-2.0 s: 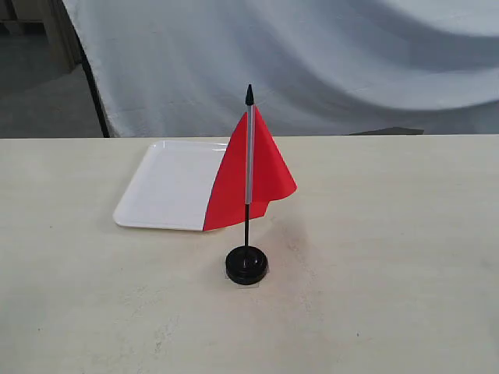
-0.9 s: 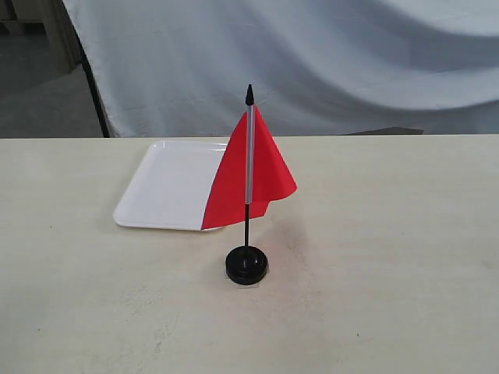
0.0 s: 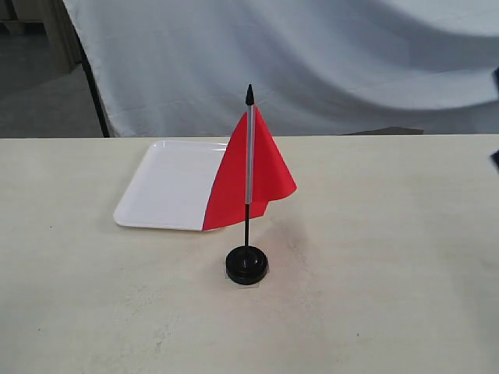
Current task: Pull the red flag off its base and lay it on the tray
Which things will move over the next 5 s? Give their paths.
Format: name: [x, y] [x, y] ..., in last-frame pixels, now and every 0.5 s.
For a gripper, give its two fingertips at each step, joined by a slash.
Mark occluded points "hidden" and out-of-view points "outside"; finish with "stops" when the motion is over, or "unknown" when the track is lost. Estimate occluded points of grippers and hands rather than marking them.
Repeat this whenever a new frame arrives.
red flag on pole: [249, 171] [249, 171] [249, 171] [249, 171] [249, 171] [252, 167] [256, 102] [228, 128] [213, 142] [207, 147] [206, 159]
robot's right gripper: [494, 63]/[494, 63] [290, 195]/[290, 195] [276, 208]/[277, 207] [241, 242]/[280, 206] [216, 239]/[257, 206] [233, 216]/[235, 215] [214, 149]/[216, 149] [189, 160]/[191, 160] [196, 173]/[197, 174] [188, 176]/[190, 176] [197, 191]/[198, 191]

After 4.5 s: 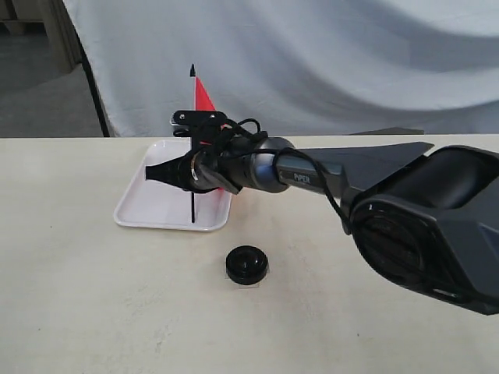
red flag on pole: [207, 147] [206, 159] [206, 171] [205, 183] stops
robot's right gripper: [188, 176]/[190, 176] [197, 191]/[198, 191] [177, 187]/[214, 186] [214, 173]/[216, 172] [277, 200]/[277, 200] outside outside outside outside outside outside

